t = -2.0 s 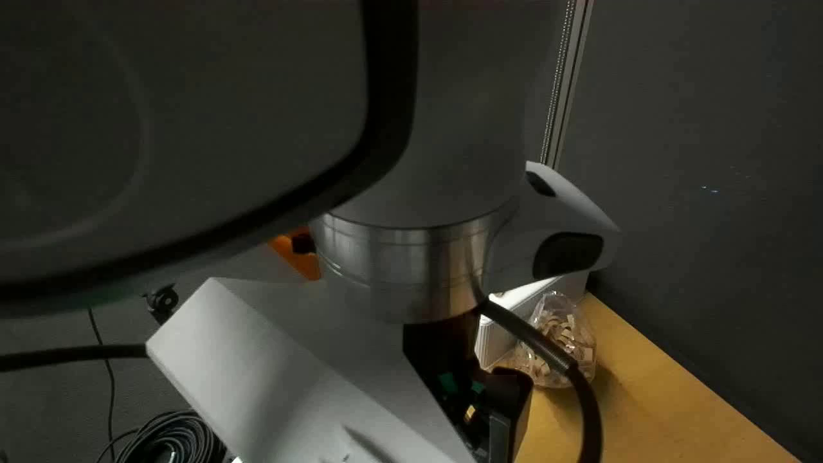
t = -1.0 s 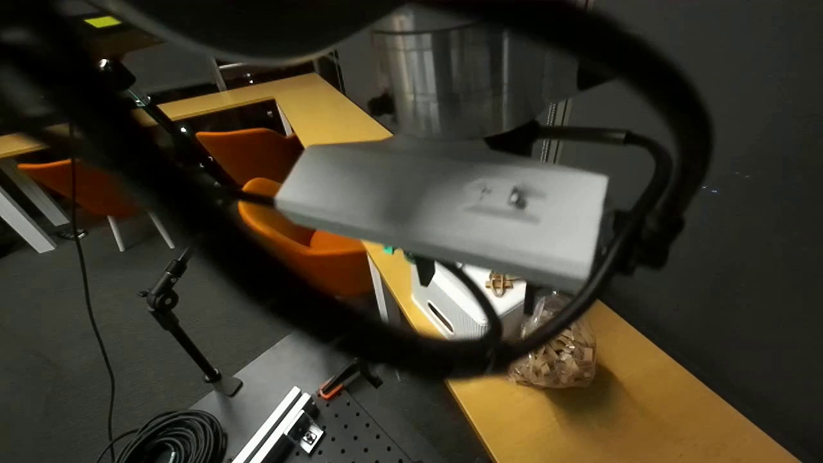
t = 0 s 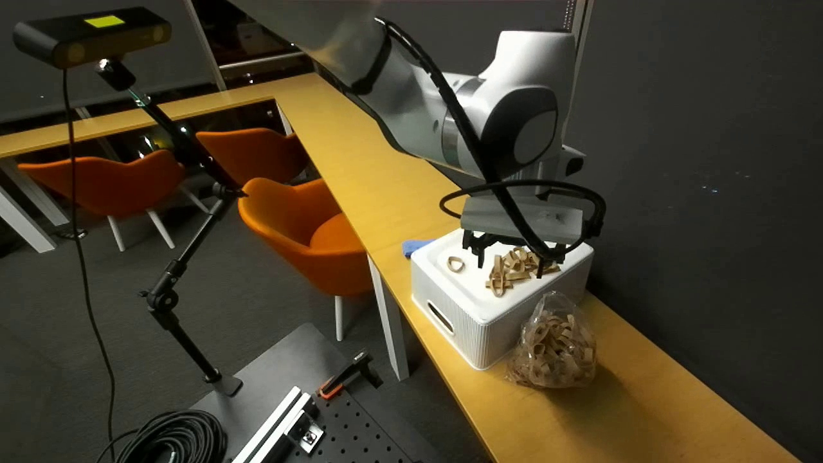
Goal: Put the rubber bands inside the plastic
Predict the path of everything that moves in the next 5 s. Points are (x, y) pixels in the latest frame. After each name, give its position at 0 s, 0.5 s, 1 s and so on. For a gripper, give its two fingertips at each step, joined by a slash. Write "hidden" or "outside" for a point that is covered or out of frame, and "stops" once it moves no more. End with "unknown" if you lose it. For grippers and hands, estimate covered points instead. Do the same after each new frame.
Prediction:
bunch of rubber bands: (507, 273) (507, 273) (507, 273) (507, 273) (507, 272) (507, 272) (508, 271) (511, 270) (514, 269) (523, 289) (536, 354)
gripper: (537, 274)/(484, 266) (532, 278)/(486, 273) (536, 275)/(492, 274) (530, 279)/(486, 278) (522, 286)/(482, 287) (530, 280)/(490, 283) (519, 275)/(493, 278) (509, 273)/(504, 273) (515, 269)/(512, 269) (525, 288)/(521, 288) (542, 355)/(538, 352)

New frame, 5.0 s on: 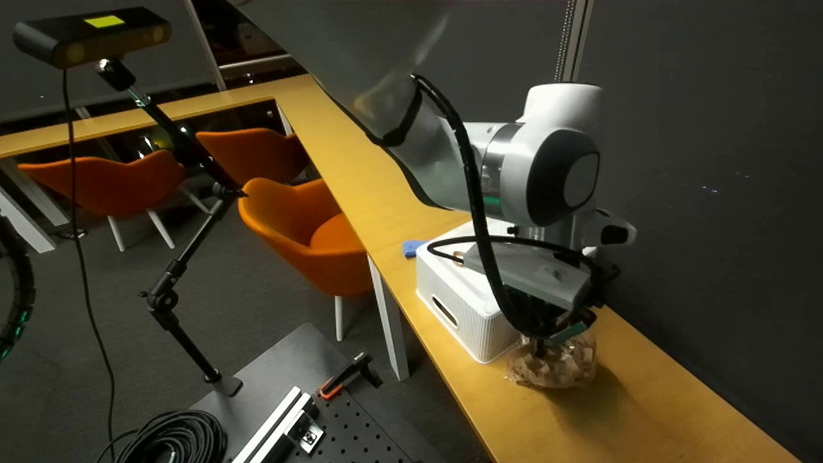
bunch of rubber bands: (536, 354) (553, 365) (551, 347) (546, 326) (542, 324) (549, 323) (548, 324) (548, 327) stops
gripper: (542, 355)/(538, 352) (555, 363)/(551, 361) (556, 347)/(552, 345) (553, 318)/(549, 317) (535, 313)/(531, 312) (555, 313)/(552, 312) (561, 317)/(538, 310) (569, 299)/(524, 285) (558, 279)/(512, 268) (564, 270)/(518, 265) (549, 261)/(507, 262)

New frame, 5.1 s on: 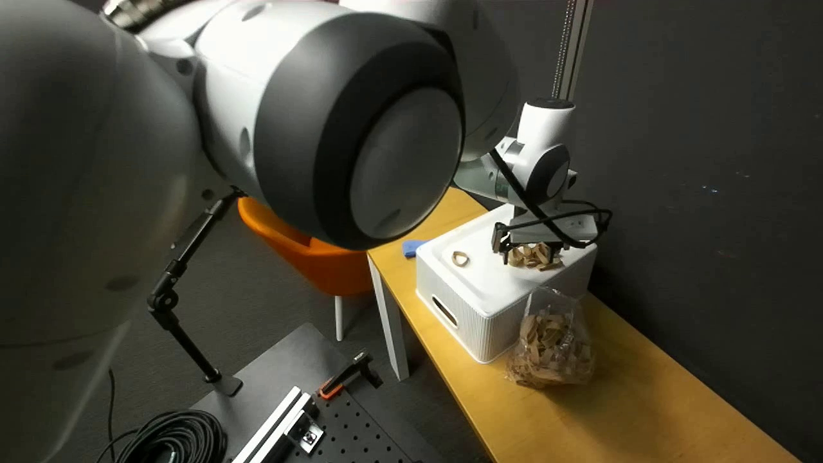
bunch of rubber bands: (534, 258) (534, 258) (533, 258) (533, 255) (535, 254) (538, 243) (539, 248) (535, 290) (542, 320) (548, 324) (550, 318)
gripper: (548, 261)/(507, 262) (550, 257)/(512, 265) (549, 250)/(514, 260) (538, 251)/(519, 257) (529, 254)/(527, 254) (538, 241)/(535, 241) (541, 246)/(538, 246) (531, 292)/(527, 291) (547, 330)/(543, 329) (543, 325)/(539, 324) (548, 312)/(545, 311)

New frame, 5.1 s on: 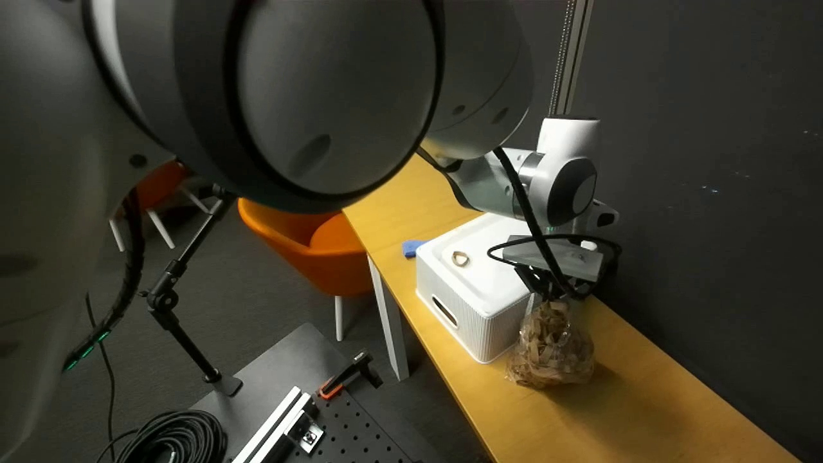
gripper: (550, 311)/(546, 310) (557, 309)/(545, 306) (572, 307)/(534, 298) (570, 297)/(523, 285) (556, 298)/(510, 283) (564, 280)/(516, 266) (574, 262)/(527, 254) (564, 258)/(521, 255) (556, 251)/(517, 255) (558, 243)/(522, 251) (553, 250)/(519, 258)

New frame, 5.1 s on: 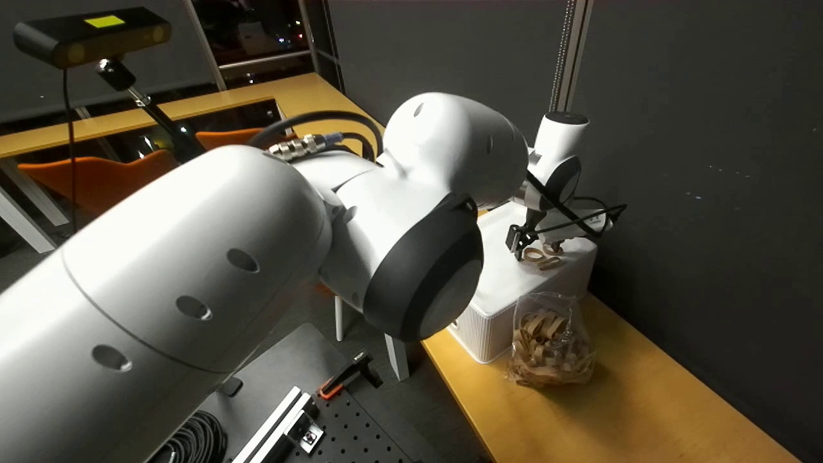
pair of rubber bands: (540, 252) (541, 253) (542, 253) (544, 253) (548, 245) (543, 243) (531, 266) (537, 312) (542, 339) stops
gripper: (553, 251)/(519, 259) (544, 251)/(523, 257) (532, 252)/(530, 252) (538, 252)/(537, 253) (542, 240)/(541, 240) (544, 239)/(543, 239) (530, 262)/(528, 261) (539, 308)/(537, 307) (551, 340)/(549, 339) (547, 319)/(545, 319) (543, 316)/(542, 315)

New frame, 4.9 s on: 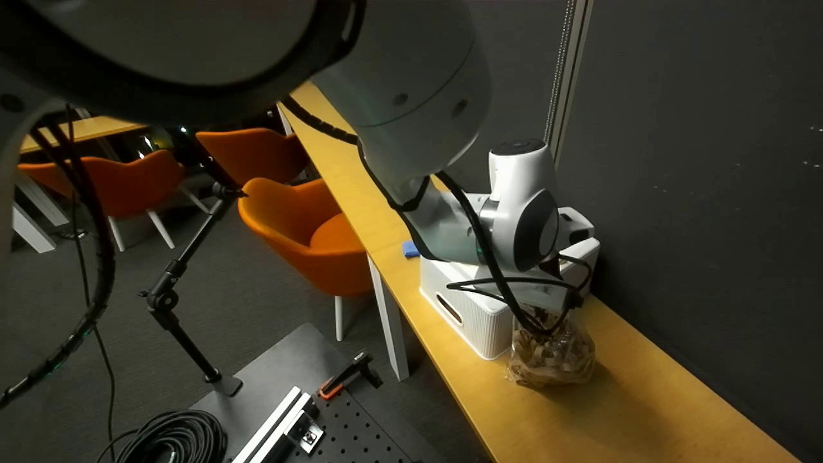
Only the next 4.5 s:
gripper: (543, 317)/(541, 317) (547, 313)/(530, 309) (550, 298)/(508, 290) (528, 268)/(483, 260) (520, 262)/(478, 254) (511, 260)/(471, 253) (497, 259)/(460, 253) (490, 262)/(463, 257) (479, 260)/(472, 259) (476, 256)/(476, 256)

